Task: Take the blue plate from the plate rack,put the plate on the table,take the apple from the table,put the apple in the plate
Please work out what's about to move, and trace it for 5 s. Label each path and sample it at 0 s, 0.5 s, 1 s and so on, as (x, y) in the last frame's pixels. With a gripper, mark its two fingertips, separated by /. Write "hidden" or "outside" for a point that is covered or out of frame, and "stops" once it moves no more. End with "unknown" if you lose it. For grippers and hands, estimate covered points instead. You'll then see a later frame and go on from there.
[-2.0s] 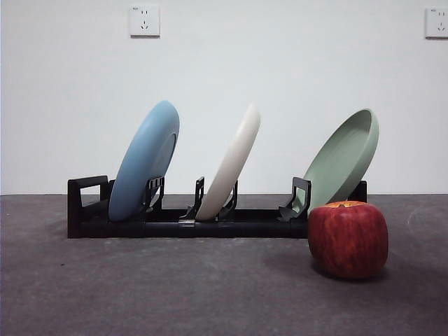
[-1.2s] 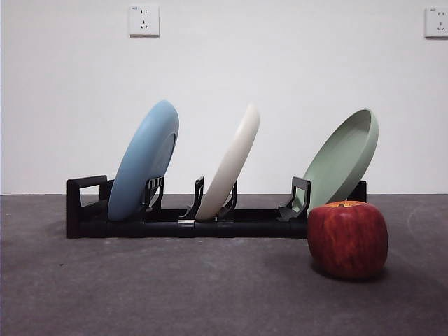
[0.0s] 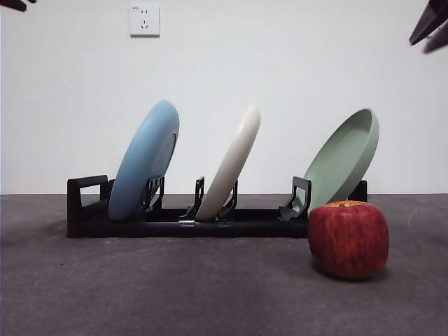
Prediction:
blue plate: (144, 161) (144, 161) (144, 161) (148, 148) (106, 49) (38, 10) (76, 75) (157, 221) (185, 271) stops
left gripper: (26, 10)/(36, 1) (110, 62)/(144, 29) (146, 119)/(181, 101) (165, 103)/(173, 104) (156, 25)/(162, 29) outside outside (236, 300)/(244, 312) (209, 203)/(264, 253) outside outside
right gripper: (411, 44)/(424, 52) (387, 29)/(447, 69) (387, 29)/(447, 69) (387, 29)/(447, 69) (387, 29)/(447, 69) (387, 28)/(447, 69) (387, 28)/(447, 69) (387, 28)/(447, 69) (382, 27)/(442, 70) (314, 108)/(383, 130) (302, 230)/(375, 223)

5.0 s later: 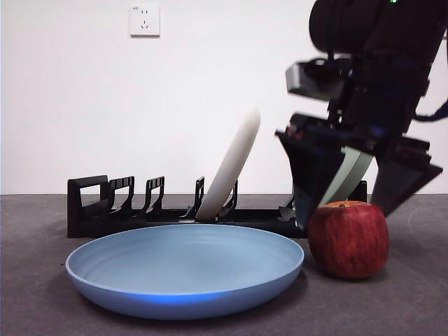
red apple: (348, 239) (350, 239) (247, 139) (196, 224) (200, 240) (193, 240) stops
left gripper: outside outside outside outside outside outside outside (150, 59)/(155, 53) (122, 69)/(130, 62) (83, 32)/(88, 25) outside
right gripper: (301, 229)/(374, 223) (317, 249)/(383, 236) (214, 140)/(276, 147) (159, 236)/(230, 222) (161, 234)/(235, 225) (147, 135)/(230, 154) outside (333, 54)/(337, 61) (327, 83)/(332, 91) stops

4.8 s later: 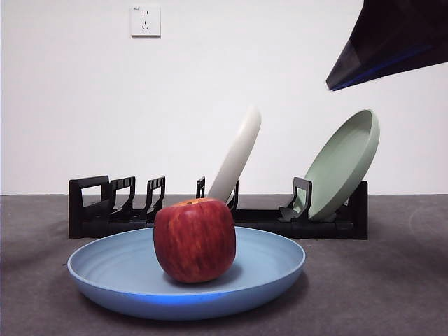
right gripper: (326, 83)/(332, 90) (326, 83)/(332, 90) (333, 81)/(339, 89) (361, 76)/(365, 84) outside outside outside outside outside outside outside

